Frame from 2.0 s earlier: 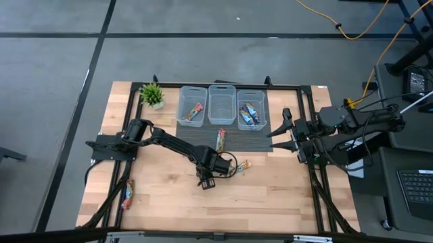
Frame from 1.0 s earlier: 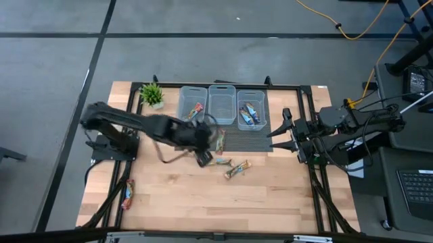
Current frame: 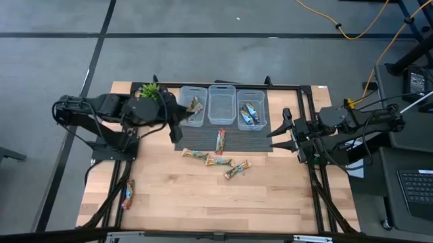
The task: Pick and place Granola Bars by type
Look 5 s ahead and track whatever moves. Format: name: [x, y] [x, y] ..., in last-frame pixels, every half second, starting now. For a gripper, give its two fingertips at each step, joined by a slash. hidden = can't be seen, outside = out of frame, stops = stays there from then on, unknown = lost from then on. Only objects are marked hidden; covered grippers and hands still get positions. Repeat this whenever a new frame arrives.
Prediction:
green and red granola bar: [193, 107] [183, 84] [180, 72] [191, 84] [193, 95] [192, 102] stops
robot's left gripper: [193, 109]/[193, 111] [178, 81]/[179, 83] [176, 77]/[177, 78] [188, 89]/[189, 90] [191, 97]/[192, 98] [187, 95]/[190, 98] [187, 97]/[189, 103] [180, 110]/[180, 117] [181, 128]/[181, 135] [189, 133]/[189, 140] [208, 125]/[209, 132]
robot's right gripper: [270, 146]/[267, 137] [267, 138]/[266, 129] [266, 132]/[266, 124] [267, 132]/[266, 124] [267, 135]/[266, 127] [268, 138]/[266, 130] [267, 135]/[266, 127] [266, 132]/[266, 124] stops

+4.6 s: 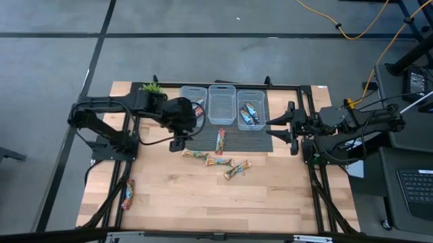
red granola bar: [221, 141] [221, 141] [221, 141] [221, 141] hidden hidden hidden [229, 108] [201, 89] [189, 68] [189, 75]
robot's left gripper: [193, 132]/[192, 140] [210, 127]/[212, 133] [214, 133]/[217, 139] [217, 138]/[223, 146] [217, 142]/[224, 150] [218, 142]/[223, 147] [220, 148]/[222, 150] [229, 112]/[231, 114] [197, 93]/[199, 95] [188, 68]/[190, 70] [188, 79]/[190, 81]
robot's right gripper: [266, 132]/[266, 124] [266, 132]/[266, 124] [267, 137]/[266, 128] [268, 141]/[266, 132] [269, 144]/[267, 136] [269, 145]/[267, 136] [269, 145]/[267, 136] [269, 144]/[267, 136] [268, 142]/[267, 133] stops

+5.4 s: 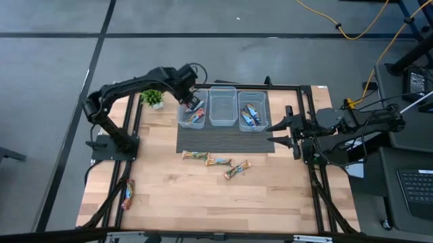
red granola bar: [189, 101] [192, 105] [195, 109] stops
green and gold granola bar: [196, 155] [196, 155] [196, 155] [196, 155] [196, 155] [196, 155] [195, 155] [195, 154] [194, 153] [203, 130] [201, 101]
robot's left gripper: [188, 98]/[190, 99] [190, 104]/[194, 107] [197, 105]/[201, 111] [190, 133]/[191, 143] [190, 138]/[191, 149] [195, 143]/[196, 154] [192, 150]/[193, 160] [193, 153]/[194, 161] [191, 158]/[191, 159] [203, 128]/[204, 130] [198, 107]/[199, 109]

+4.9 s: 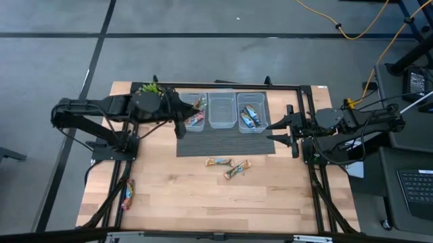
green and gold granola bar: [198, 105] [210, 88] [216, 91] [222, 94] [224, 101] [221, 105] stops
robot's left gripper: [198, 107]/[198, 109] [210, 91]/[210, 93] [220, 71]/[221, 73] [224, 91]/[225, 93] [223, 98]/[225, 101] [220, 94]/[224, 101] [203, 90]/[205, 100] [213, 112]/[214, 123] [221, 142]/[221, 152] [216, 148]/[216, 156] [214, 156]/[214, 164]

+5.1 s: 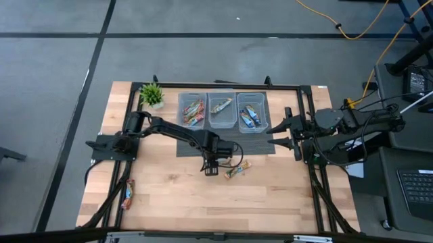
green and gold granola bar: [219, 162] [219, 162] [219, 141] [218, 121] [204, 84] [218, 65] [220, 86] [222, 107] [222, 112] stops
robot's left gripper: [214, 156]/[214, 164] [214, 159]/[214, 166] [213, 157]/[213, 159] [211, 124]/[213, 127] [197, 90]/[200, 92] [212, 72]/[214, 74] [218, 102]/[220, 103] [219, 109]/[221, 112] [218, 106]/[222, 112] [213, 99]/[217, 106] [175, 96]/[177, 107]

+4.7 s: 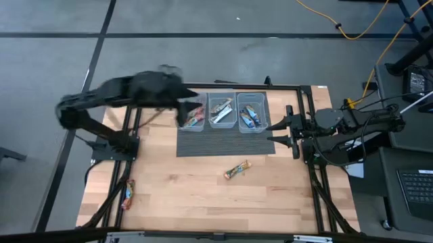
robot's left gripper: [199, 95]/[202, 104] [162, 92]/[164, 101] [170, 119]/[170, 124] [175, 134]/[175, 138] [176, 138]/[176, 141] [176, 137]/[176, 141] [176, 144]/[175, 149] [175, 142]/[174, 147] [171, 130]/[171, 135] stops
robot's right gripper: [267, 139]/[267, 130] [266, 133]/[266, 125] [261, 136]/[261, 128] [260, 135]/[260, 127] [260, 135]/[260, 127] [259, 135]/[260, 127] [259, 135]/[260, 127] [260, 136]/[260, 128] [253, 149]/[253, 141] [247, 170]/[245, 158] [243, 175]/[240, 163]

